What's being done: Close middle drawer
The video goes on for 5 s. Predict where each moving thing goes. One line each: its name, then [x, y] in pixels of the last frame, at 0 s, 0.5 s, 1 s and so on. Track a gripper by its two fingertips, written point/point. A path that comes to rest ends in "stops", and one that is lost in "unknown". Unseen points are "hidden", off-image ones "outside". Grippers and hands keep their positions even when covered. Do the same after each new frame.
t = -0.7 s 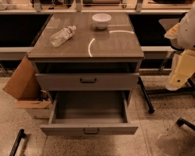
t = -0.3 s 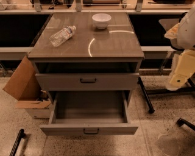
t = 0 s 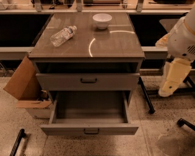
robot gripper: [156, 45]/[163, 94] [137, 71]/[144, 117] [120, 97]/[127, 142] [120, 100]/[125, 144] [120, 117]/[122, 146] [119, 134]/[119, 148] [116, 139]/[116, 149] [116, 142]/[116, 151] [115, 139]/[115, 148] [114, 135]/[114, 143] [114, 133]/[113, 140]

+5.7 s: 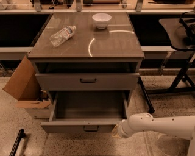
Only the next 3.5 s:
gray drawer with black handle: [90, 110] [90, 108] [90, 105] [90, 102] [90, 99] [90, 96] [90, 94] [90, 92]
robot gripper: [113, 130]/[113, 135] [113, 128]/[112, 132] [113, 124]/[112, 129] [113, 118]/[113, 122] [114, 114]/[113, 118] [115, 109]/[114, 113] [116, 106]/[115, 109] [116, 103]/[115, 107]

